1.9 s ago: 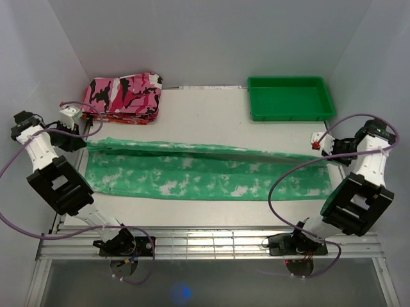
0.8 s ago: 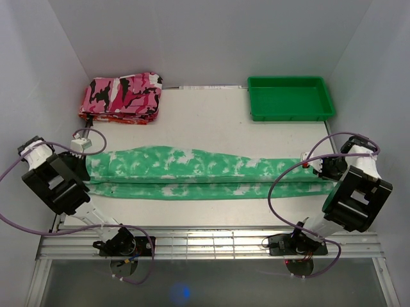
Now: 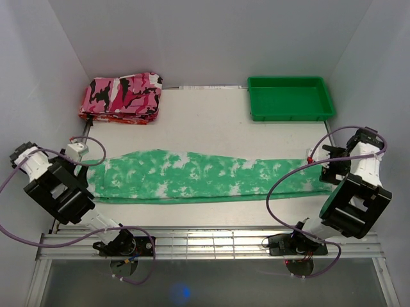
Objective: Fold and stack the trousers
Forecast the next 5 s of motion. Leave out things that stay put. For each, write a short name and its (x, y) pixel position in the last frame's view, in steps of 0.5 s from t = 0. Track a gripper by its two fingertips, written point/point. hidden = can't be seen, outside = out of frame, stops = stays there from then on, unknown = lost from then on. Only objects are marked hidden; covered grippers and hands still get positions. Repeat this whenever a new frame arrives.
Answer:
robot's left gripper: (75, 174)/(88, 185) (104, 175)/(114, 180) (102, 187)/(115, 192) (104, 126)/(117, 133) (148, 143)/(156, 148) (194, 180)/(196, 187) (187, 193)/(189, 202) (181, 195)/(183, 203) (179, 195)/(181, 201) (178, 196)/(178, 196) (178, 196)/(178, 196)
robot's right gripper: (334, 184)/(335, 164) (310, 168)/(314, 158) (303, 190)/(306, 183) (250, 142)/(252, 132) (228, 156)/(229, 149) (250, 159)/(253, 151) (264, 198)/(264, 189) (265, 193)/(265, 184) (267, 197)/(267, 188) (269, 198)/(268, 189) (269, 198)/(269, 192)

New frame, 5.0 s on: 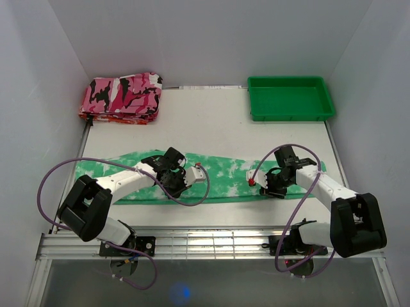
robot's left gripper: (178, 196)/(178, 196) (178, 196)/(178, 196) (178, 195)/(178, 195) (178, 194)/(178, 194) (176, 189)/(176, 189) (177, 203)/(178, 205) (181, 171)/(187, 185) (178, 182)/(184, 188) (177, 155)/(188, 163) (155, 140)/(167, 145) (148, 153)/(152, 154)
robot's right gripper: (269, 197)/(269, 190) (269, 196)/(268, 187) (269, 195)/(268, 188) (270, 191)/(270, 190) (273, 187)/(273, 187) (272, 196)/(271, 192) (287, 171)/(291, 158) (321, 184)/(325, 178) (321, 178)/(325, 173) (255, 143)/(257, 134) (218, 145)/(220, 135)

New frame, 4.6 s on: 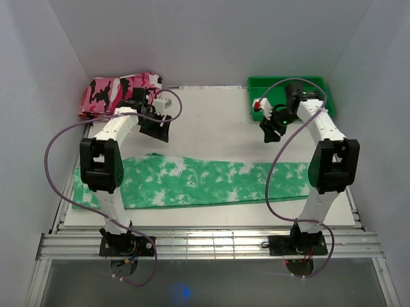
green tie-dye trousers: (196, 183) (201, 184) (206, 185) (208, 185) stops
robot's left gripper: (156, 137)/(168, 141) (147, 152)/(152, 154) (156, 155)/(156, 155) (162, 156)/(162, 156) (163, 154)/(163, 154) (162, 156)/(162, 156) (162, 154)/(162, 154) (159, 147)/(164, 147) (160, 159)/(171, 160) (162, 163)/(166, 163) (160, 162)/(169, 164)
robot's right gripper: (265, 142)/(267, 133) (221, 147)/(223, 138) (194, 149)/(196, 139) (176, 159)/(178, 152) (177, 161)/(177, 159) (180, 160)/(180, 159) (179, 170)/(179, 170) (181, 183)/(181, 183) stops

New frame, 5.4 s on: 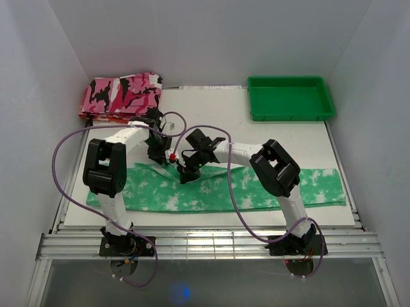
green tie-dye trousers: (209, 187) (209, 184) (209, 180) stops
robot's left gripper: (162, 163)/(168, 164) (163, 160)/(163, 160) (162, 155)/(162, 155) (160, 145)/(160, 145) (140, 128)/(153, 128) (134, 160)/(145, 160) (132, 179)/(141, 180) (133, 179)/(142, 180) (132, 180)/(141, 181) (131, 178)/(144, 179) (126, 158)/(141, 158)
robot's right gripper: (181, 183)/(181, 181) (186, 187)/(184, 170) (201, 171)/(201, 162) (213, 183)/(213, 181) (213, 182)/(212, 178) (181, 135)/(186, 129) (166, 140)/(171, 138) (160, 144)/(165, 141) (165, 140)/(165, 140) (170, 135)/(181, 129) (241, 144)/(253, 133)

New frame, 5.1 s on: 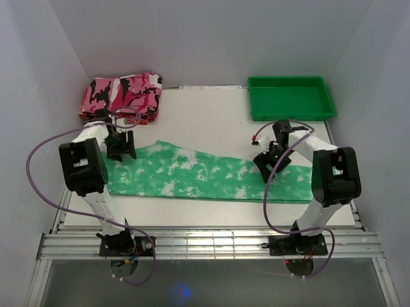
green tie-dye trousers: (209, 177) (194, 162) (191, 162) (191, 162) (191, 160) (193, 159) (187, 158) (178, 159) (174, 160) stops
robot's left gripper: (121, 160)/(135, 158) (115, 163)/(128, 158) (106, 162)/(120, 160) (106, 159)/(121, 159) (110, 155)/(125, 157) (127, 155)/(143, 156) (133, 159)/(147, 160) (134, 163)/(148, 164) stops
robot's right gripper: (265, 182)/(276, 172) (255, 151)/(267, 143) (306, 137)/(322, 138) (306, 143)/(318, 145) (302, 150)/(302, 150) (325, 132)/(325, 132) (251, 126)/(252, 126) (218, 140)/(219, 140) (207, 149)/(208, 149) (203, 151)/(203, 151) (198, 152)/(198, 152)

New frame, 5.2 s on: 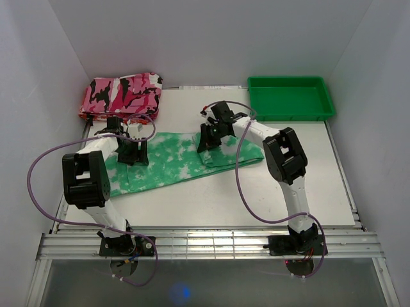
green tie-dye trousers: (172, 160) (171, 160) (172, 160) (178, 164) (181, 166) (181, 166) (181, 166) (182, 165) (183, 162) stops
robot's left gripper: (134, 163)/(148, 163) (135, 163)/(150, 163) (153, 156)/(165, 157) (191, 147)/(199, 151) (203, 161)/(210, 160) (197, 155)/(204, 155) (194, 178)/(200, 177) (192, 168)/(198, 166) (182, 148)/(194, 146) (133, 146)/(147, 141) (110, 165)/(124, 156)
robot's right gripper: (198, 152)/(198, 152) (188, 148)/(197, 148) (244, 133)/(250, 132) (246, 167)/(252, 167) (245, 147)/(251, 147) (246, 148)/(251, 148) (249, 174)/(253, 175) (255, 173)/(259, 174) (276, 155)/(286, 157) (260, 154)/(268, 157) (264, 158)/(264, 158)

